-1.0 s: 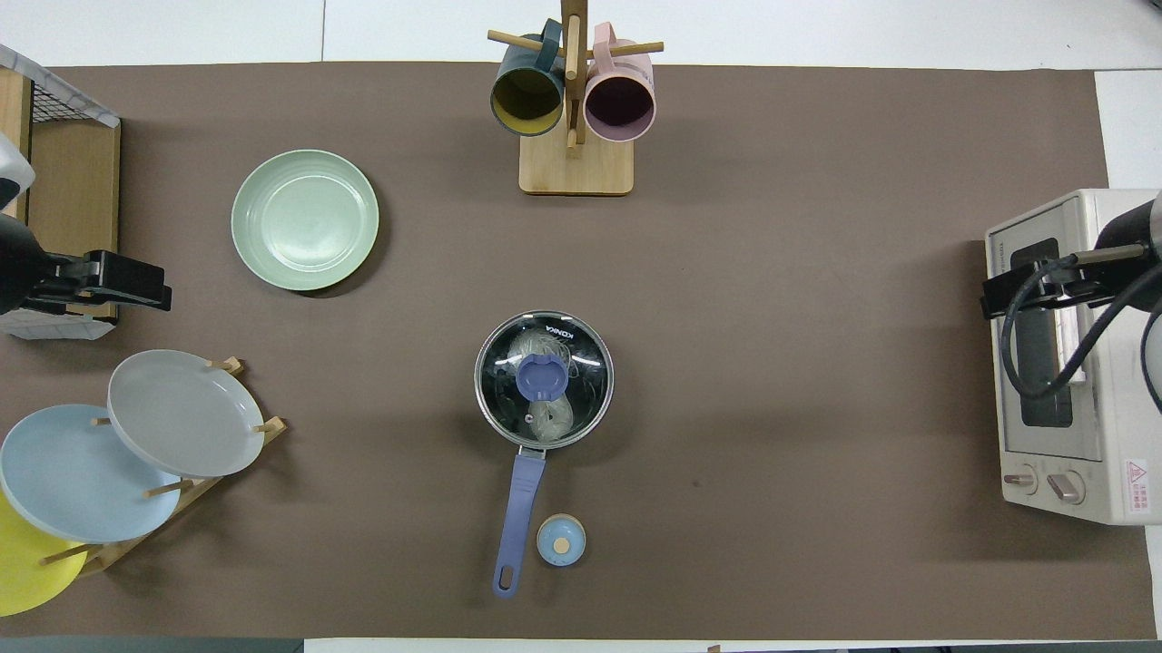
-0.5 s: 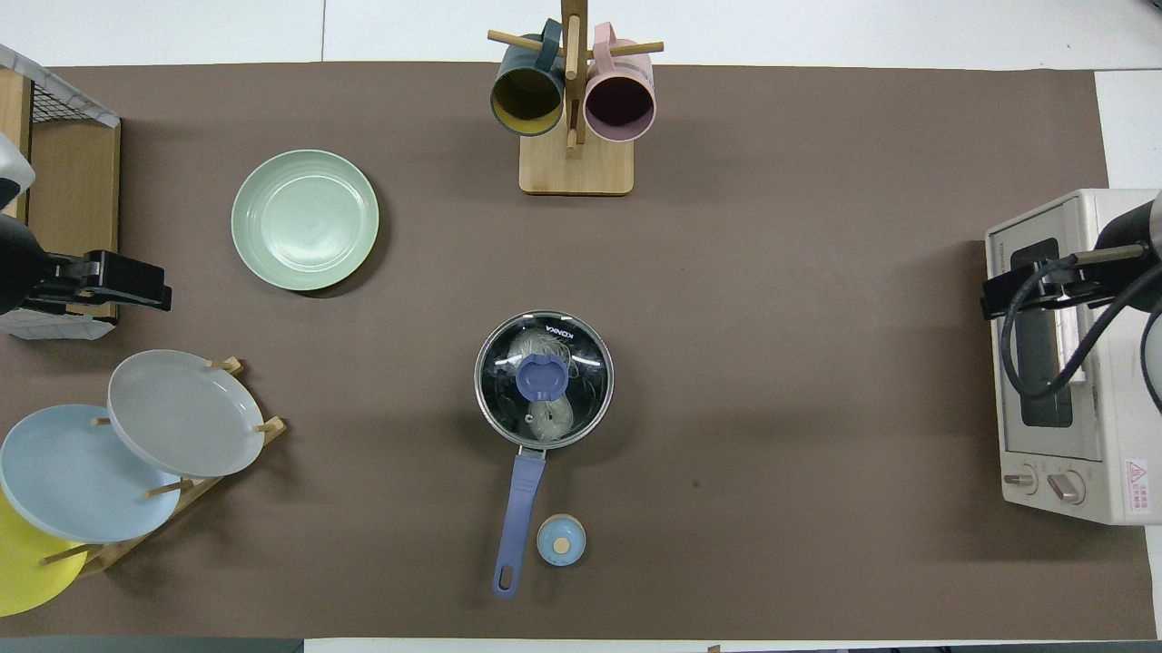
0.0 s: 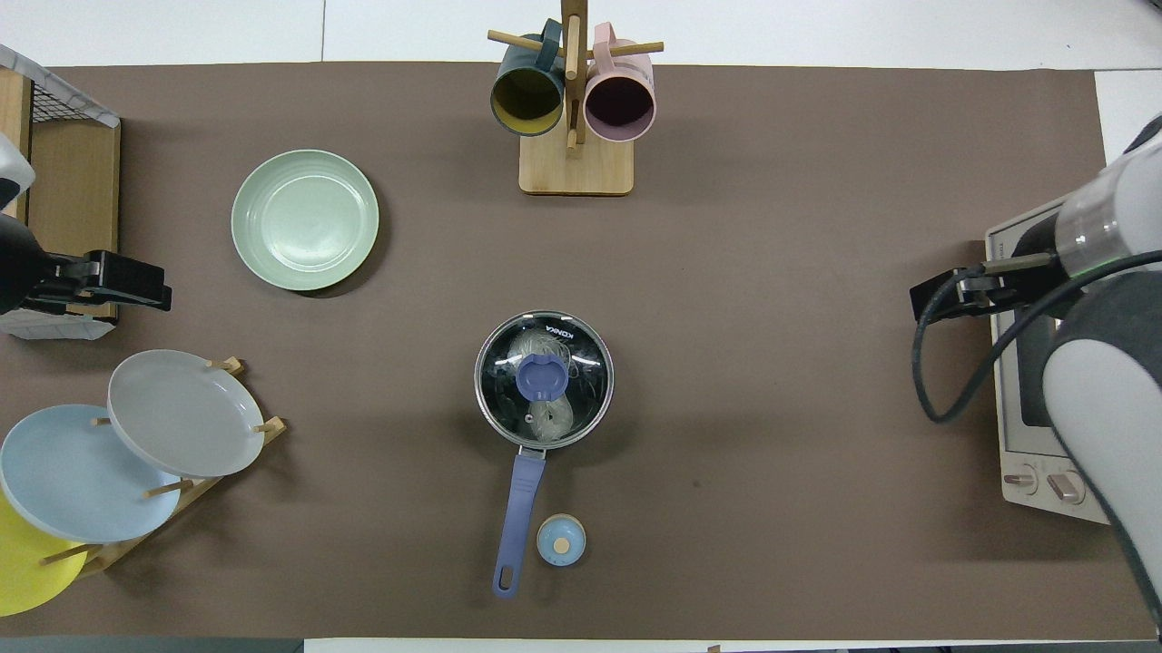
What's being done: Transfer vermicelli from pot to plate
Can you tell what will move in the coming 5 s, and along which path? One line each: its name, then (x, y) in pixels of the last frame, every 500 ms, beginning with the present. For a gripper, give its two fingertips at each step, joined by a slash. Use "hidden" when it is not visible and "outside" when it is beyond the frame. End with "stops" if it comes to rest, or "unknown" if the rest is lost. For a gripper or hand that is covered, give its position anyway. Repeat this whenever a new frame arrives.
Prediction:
glass lid with blue knob: (543, 377) (543, 377) (543, 377) hidden hidden hidden hidden hidden (579, 336) (716, 276) (814, 267)
robot's left gripper: (157, 296)/(56, 300) (157, 296)/(56, 300) (159, 296)/(58, 300) (157, 298)/(56, 302) (156, 298)/(55, 302) (156, 298)/(55, 302) (156, 298)/(55, 302) (156, 298)/(55, 302) (163, 297)/(62, 301) (443, 331)/(358, 340) (570, 380)/(501, 386)
robot's right gripper: (1013, 304)/(916, 315) (856, 293)/(763, 299) (642, 324)/(556, 325) (570, 360)/(493, 363) (571, 364)/(499, 368) (571, 372)/(512, 376) (569, 373)/(515, 376) (561, 368)/(527, 371) (645, 301)/(610, 308) (779, 250)/(746, 262) (834, 255)/(804, 268)

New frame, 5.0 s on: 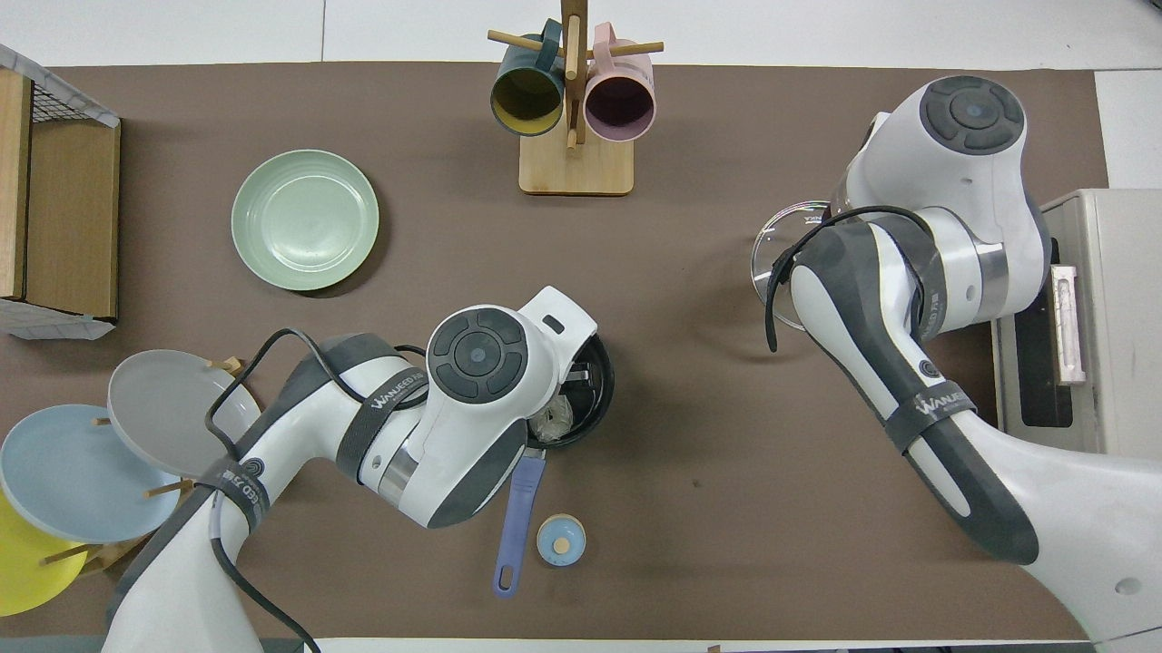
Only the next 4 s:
glass lid with blue knob: (821, 267) (814, 282) (819, 289) (826, 295) stops
white vermicelli bundle: (543, 383) (543, 383) (542, 382) (510, 358) (363, 280) (293, 246) (302, 231) stops
robot's left gripper: (570, 379)/(501, 385) (576, 382)/(511, 387) (554, 377)/(533, 378) (512, 348)/(496, 350) (288, 237)/(271, 240) (286, 211)/(272, 213) (300, 219)/(287, 219) (291, 199)/(236, 203) (171, 239)/(80, 248)
robot's right gripper: (833, 257)/(803, 269) (830, 273)/(802, 285) (840, 283)/(809, 297) (863, 270)/(804, 295) (932, 254)/(859, 284) (1028, 273)/(939, 307) (1074, 293)/(984, 318) (1082, 302)/(991, 326) (1106, 300)/(1012, 320)

